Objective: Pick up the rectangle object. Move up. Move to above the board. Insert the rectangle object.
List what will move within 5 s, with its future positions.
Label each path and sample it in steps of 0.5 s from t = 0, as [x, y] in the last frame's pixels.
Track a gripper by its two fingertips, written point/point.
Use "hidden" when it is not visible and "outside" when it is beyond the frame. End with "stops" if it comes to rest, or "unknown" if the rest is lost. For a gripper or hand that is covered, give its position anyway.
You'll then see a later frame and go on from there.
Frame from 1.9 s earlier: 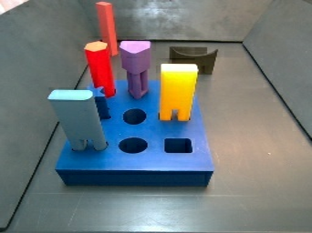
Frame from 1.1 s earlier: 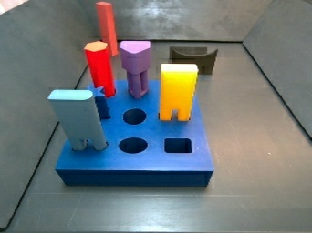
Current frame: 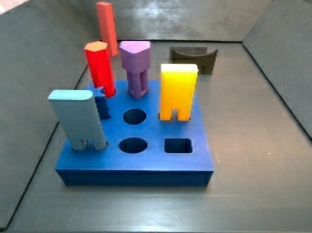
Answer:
salmon-red rectangular block: [107, 29] [107, 29] [107, 29] [107, 29] [107, 29] [107, 29] [107, 28] [106, 27] [105, 23] [104, 20] [104, 13]
gripper: outside [117, 2]/outside [120, 10]/[98, 7] [119, 14]/[98, 10] [118, 15]/[98, 10] [118, 20]/[99, 15] [113, 26]/[102, 22] [112, 24]/[103, 21] [110, 24]/[102, 21] [110, 17]/[101, 15] [108, 6]/[99, 4]

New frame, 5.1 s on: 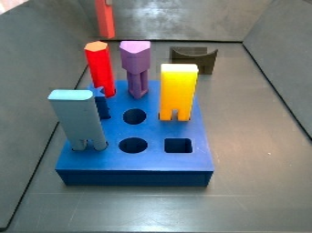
salmon-red rectangular block: [104, 11] [105, 7] [106, 2] [109, 2] [113, 2] [125, 3] [138, 5] [152, 11] [169, 32] [184, 56] [190, 82]
gripper: [109, 4]/[100, 2] outside outside outside outside outside outside outside outside [201, 50]/[169, 50] [205, 80]/[174, 79]

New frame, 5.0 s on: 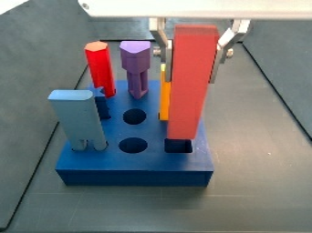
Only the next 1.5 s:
salmon-red rectangular block: [190, 82] [175, 99] [185, 99] [182, 104]
gripper: [205, 80]/[174, 79] [191, 96]/[162, 96] [201, 96]/[173, 96] [196, 99]/[168, 100]

